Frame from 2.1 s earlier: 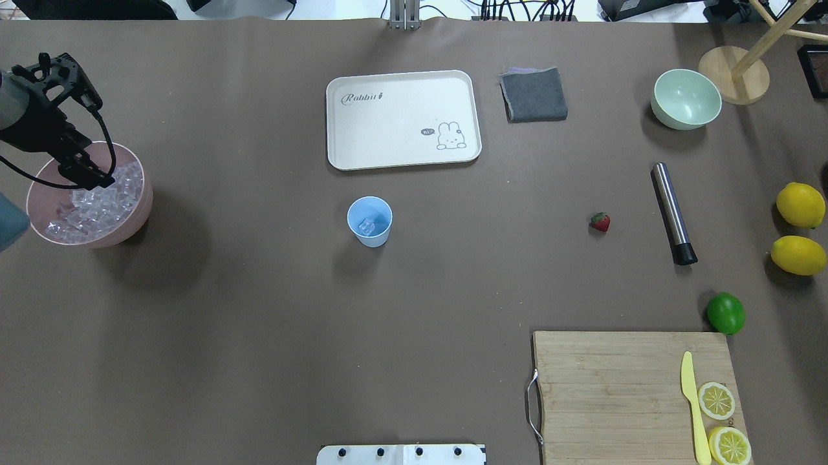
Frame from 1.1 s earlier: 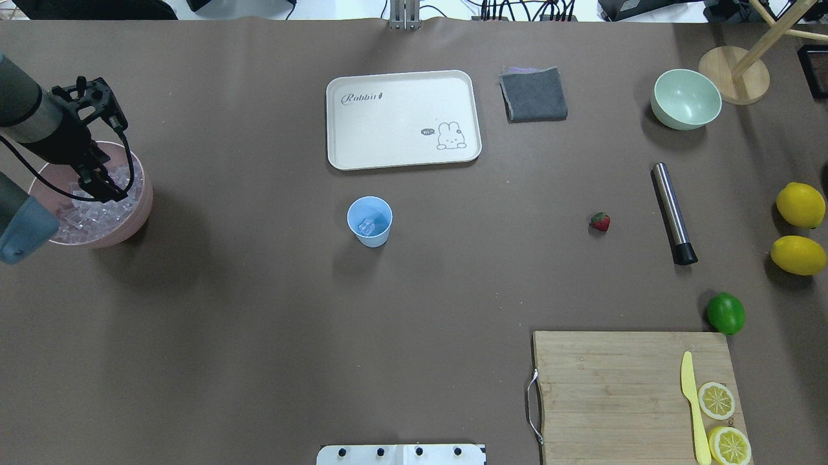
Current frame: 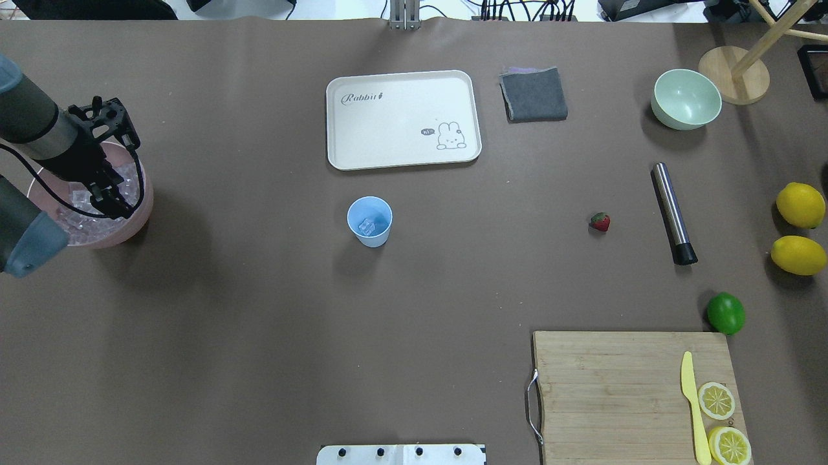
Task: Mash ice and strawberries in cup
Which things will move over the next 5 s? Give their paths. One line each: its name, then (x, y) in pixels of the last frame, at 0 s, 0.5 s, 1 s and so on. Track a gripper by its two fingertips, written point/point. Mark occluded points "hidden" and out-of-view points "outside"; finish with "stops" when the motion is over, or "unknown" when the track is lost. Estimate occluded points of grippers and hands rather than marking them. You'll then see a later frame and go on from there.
clear ice cube: (124, 207) (125, 208) (126, 209) (120, 198) (107, 178) (101, 147) (176, 132) (298, 181) (357, 206) (381, 208) (381, 211)
robot's left gripper: (119, 184)/(132, 214) (123, 188)/(135, 215) (127, 191)/(136, 212) (127, 194)/(134, 210) (116, 181)/(120, 190) (87, 135)/(93, 144) (167, 111)/(176, 116) (291, 178)/(302, 181) (355, 207)/(366, 210) (367, 200)/(378, 203) (366, 197)/(378, 201)

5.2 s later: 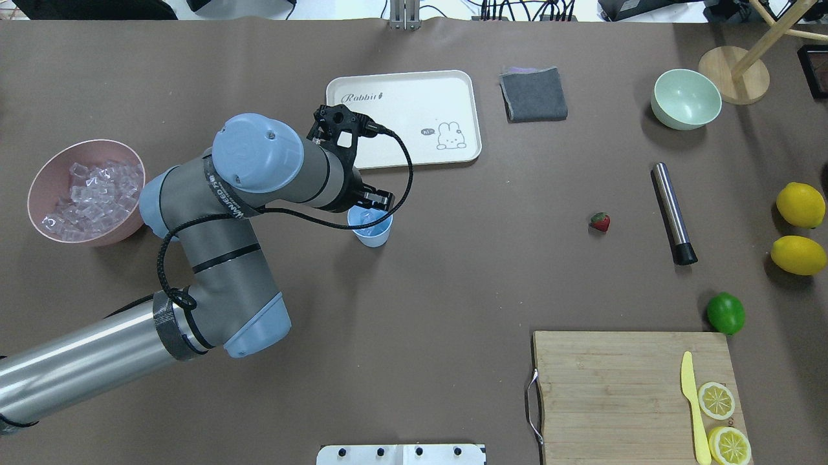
robot's left gripper: (361, 196)/(383, 202) (350, 187)/(396, 201) (292, 155)/(344, 166) (181, 125)/(235, 130) (91, 132)/(148, 136) (73, 140)/(130, 143) (73, 140)/(129, 144) (69, 141)/(126, 145) stops
robot's right gripper: outside outside outside outside outside (753, 138)/(795, 123) (678, 153)/(719, 141) (620, 195)/(661, 180) (596, 222)/(633, 205) (591, 227)/(627, 210) (584, 229)/(618, 214)

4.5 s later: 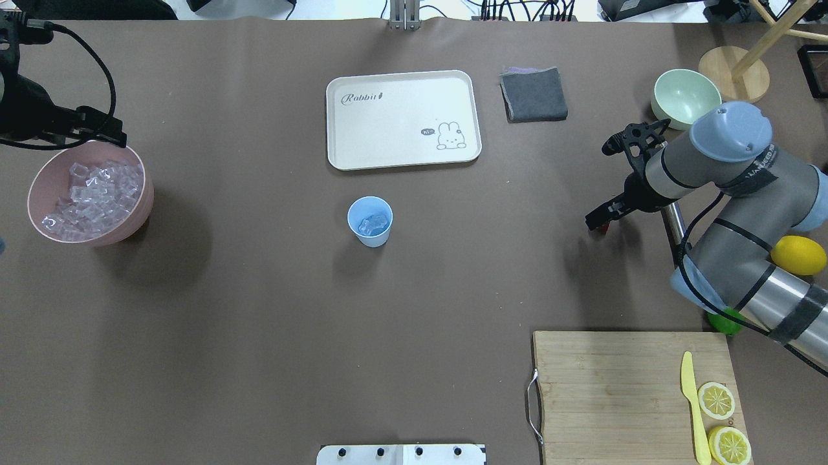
red strawberry: (599, 222) (599, 222) (591, 207) (578, 183) (522, 184) (450, 196) (378, 208) hidden hidden (366, 229) (366, 229)
robot's right gripper: (590, 227)/(627, 210) (584, 229)/(618, 214) (588, 227)/(603, 220) (578, 193)/(592, 187) (489, 152)/(504, 148) (394, 174)/(412, 172) (365, 204)/(383, 201) (353, 211)/(371, 208) (350, 211)/(378, 207) (375, 187)/(428, 182) (535, 140)/(588, 141)

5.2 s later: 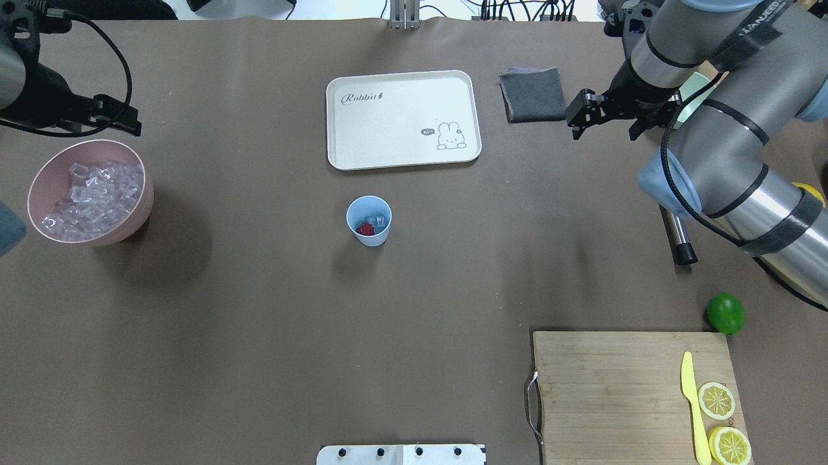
steel muddler with black tip: (673, 213) (673, 213) (673, 213) (673, 213) (669, 208) (656, 160) (616, 120) (538, 108) (466, 103) (412, 107) (380, 123)
robot's left gripper: (81, 126)/(137, 130) (84, 121)/(140, 125) (85, 119)/(141, 123) (92, 117)/(147, 121) (96, 116)/(152, 120) (98, 113)/(153, 117) (62, 120)/(119, 124) outside outside outside outside
robot's right gripper: (577, 138)/(630, 138) (634, 164)/(683, 162) (647, 179)/(692, 177) (644, 187)/(683, 185) (651, 184)/(663, 183) (646, 135)/(660, 135) (609, 82)/(623, 82) (507, 73)/(521, 70) (438, 60)/(452, 55) (382, 63)/(397, 56) (358, 92)/(374, 86)

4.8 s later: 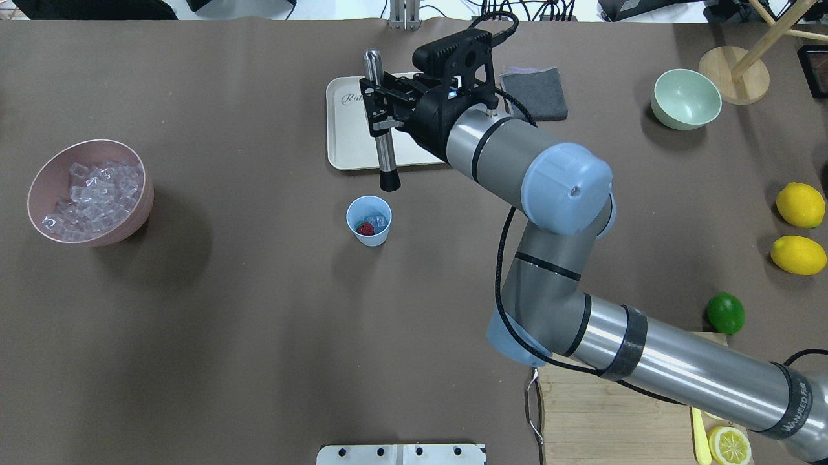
steel muddler with black tip: (382, 120) (377, 128) (364, 135) (361, 153) (363, 169) (368, 185) (367, 188) (359, 174) (362, 149) (370, 150) (376, 166)
robot's right gripper: (361, 81)/(377, 75) (362, 95)/(378, 90) (346, 98)/(362, 93) (342, 120)/(359, 115) (346, 136)/(363, 131) (352, 156)/(368, 151) (353, 161)/(368, 155) (340, 141)/(356, 136) (342, 112)/(360, 106) (353, 118)/(370, 112) (358, 137)/(373, 131)

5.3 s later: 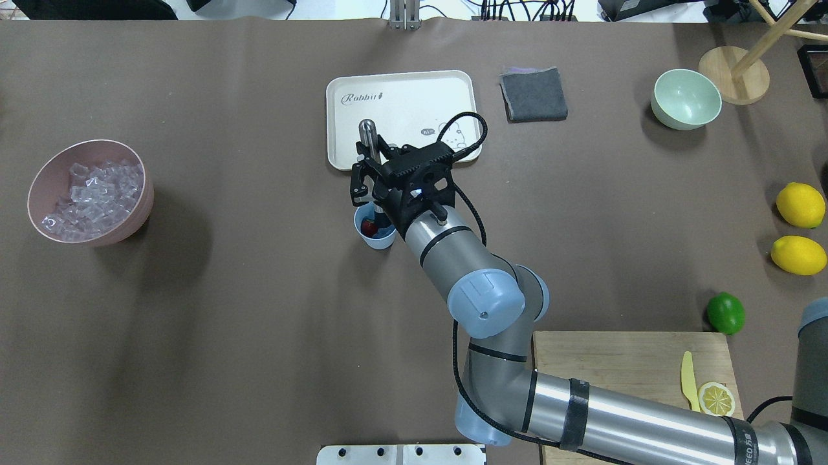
steel muddler with black tip: (375, 174) (375, 175) (371, 158) (378, 115) (424, 68) (556, 67) (631, 108) (651, 150) (670, 192) (684, 223) (677, 220)
robot's left gripper: outside outside outside outside outside outside outside/(19, 132) outside/(43, 131) (14, 130)/(66, 129) (29, 131)/(80, 132) (41, 134)/(92, 135)
robot's right gripper: (357, 143)/(373, 138) (359, 147)/(374, 142) (352, 129)/(368, 124) (349, 76)/(367, 71) (405, 26)/(421, 23) (548, 28)/(561, 29) (622, 70)/(636, 73) (656, 141)/(670, 141) (664, 182)/(678, 181) (662, 194)/(675, 193) (660, 189)/(673, 188)

